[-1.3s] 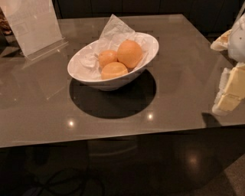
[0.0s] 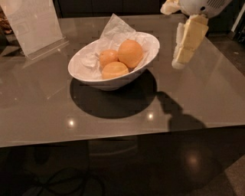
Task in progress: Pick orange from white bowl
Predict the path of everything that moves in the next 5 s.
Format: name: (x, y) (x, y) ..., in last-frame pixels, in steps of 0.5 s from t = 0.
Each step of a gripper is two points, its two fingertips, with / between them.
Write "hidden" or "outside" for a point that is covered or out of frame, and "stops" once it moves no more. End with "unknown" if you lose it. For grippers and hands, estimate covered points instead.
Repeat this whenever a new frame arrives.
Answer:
robot gripper: (177, 66)/(162, 11) (162, 57)/(146, 2) (154, 53)/(138, 1) (138, 47)/(123, 0) (132, 45)/(117, 1) (131, 49)/(115, 6) (129, 56)/(114, 18) (127, 61)/(114, 27) (128, 64)/(116, 31) (128, 66)/(118, 34) (128, 70)/(118, 41)

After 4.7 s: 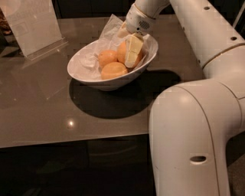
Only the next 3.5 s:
large orange: (130, 54) (129, 54) (126, 55) (124, 56) (122, 57) (120, 49) (119, 41) (123, 45)
small orange: (108, 59) (107, 60) (104, 60) (101, 60) (99, 60) (100, 60) stops
pale orange: (114, 72) (114, 73) (112, 73) (110, 73) stops
robot gripper: (129, 66)/(118, 35) (128, 70)/(118, 42) (126, 72)/(118, 45) (123, 70)/(117, 45) (121, 68)/(116, 46) (119, 61)/(113, 37) (118, 56)/(109, 30) (120, 61)/(112, 30)

